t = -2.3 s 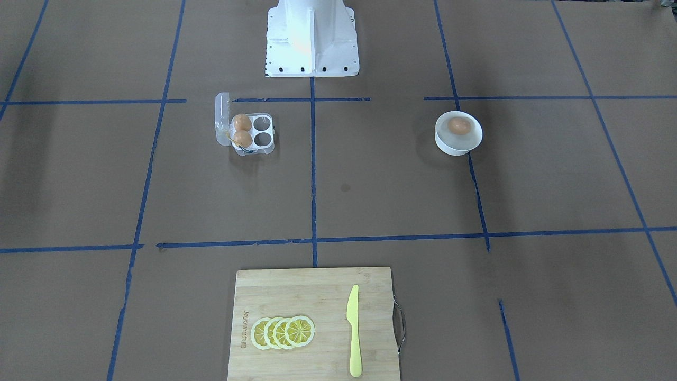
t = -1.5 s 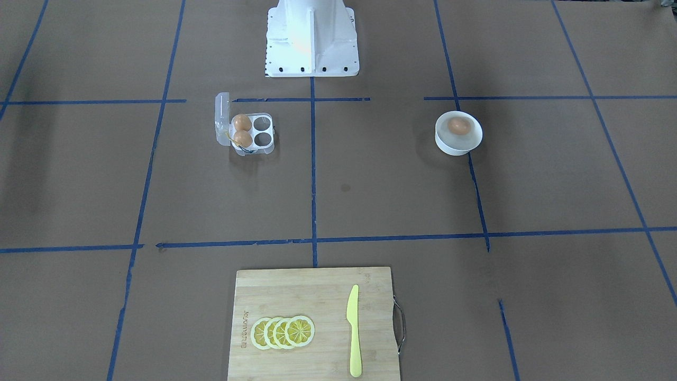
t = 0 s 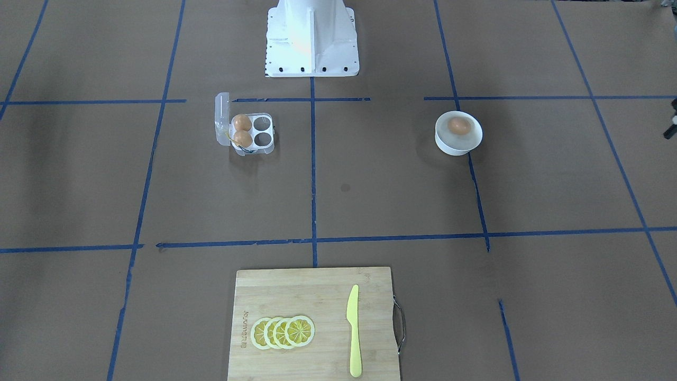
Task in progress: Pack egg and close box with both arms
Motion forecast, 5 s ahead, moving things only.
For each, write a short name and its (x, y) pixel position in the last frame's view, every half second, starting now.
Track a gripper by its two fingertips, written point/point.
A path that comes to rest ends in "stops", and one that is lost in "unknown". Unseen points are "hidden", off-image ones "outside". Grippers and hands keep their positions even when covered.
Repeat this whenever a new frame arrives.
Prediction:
robot's left gripper: outside/(671, 138) (614, 128)/(577, 108) (537, 114)/(506, 104) (494, 126)/(466, 119) (477, 124)/(451, 116) (477, 129)/(451, 116) (473, 137)/(448, 125) stops

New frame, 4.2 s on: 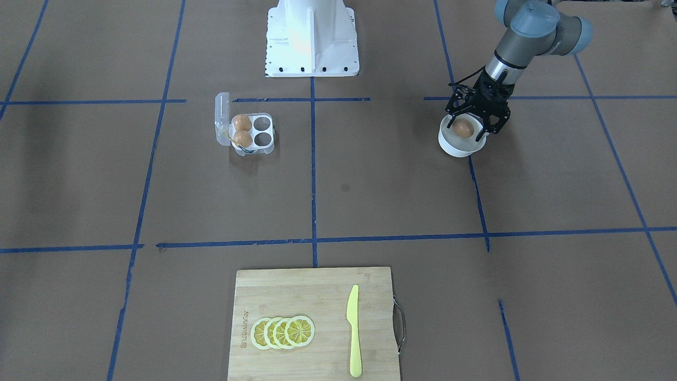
brown egg: (462, 128) (463, 128) (464, 128) (461, 125) (422, 123) (368, 122) (317, 121) (279, 121) (254, 121) stops
robot's left gripper: (476, 140)/(449, 127) (475, 140)/(450, 128) (473, 140)/(451, 130) (470, 139)/(449, 129) (456, 138)/(435, 126) (397, 140)/(375, 127) (317, 131)/(296, 118) (273, 130)/(252, 117) (259, 133)/(238, 123) (258, 133)/(238, 123) (263, 131)/(235, 116)

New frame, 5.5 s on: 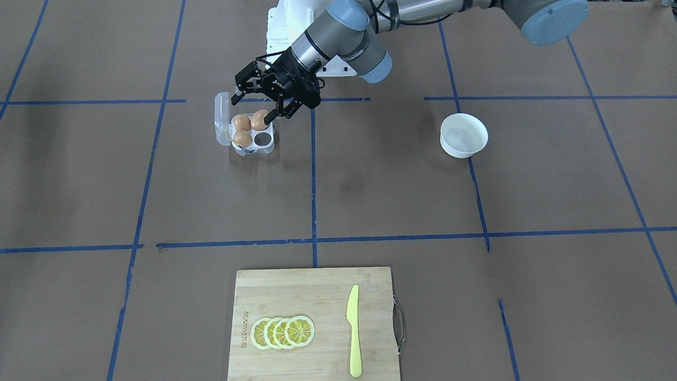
clear plastic egg box: (244, 128) (244, 128) (244, 128) (244, 128) (244, 128) (244, 128) (253, 130) (263, 132) stops
robot's left gripper: (263, 123)/(233, 105) (299, 121)/(264, 103) (406, 154)/(364, 138) (596, 182)/(545, 163) outside outside outside outside outside outside outside
robot's right gripper: outside outside outside (17, 143)/outside (98, 143)/(97, 143) (162, 132)/(162, 132) (242, 120)/(242, 120) (254, 114)/(254, 114) (204, 133)/(204, 133) (80, 161)/(80, 161) outside

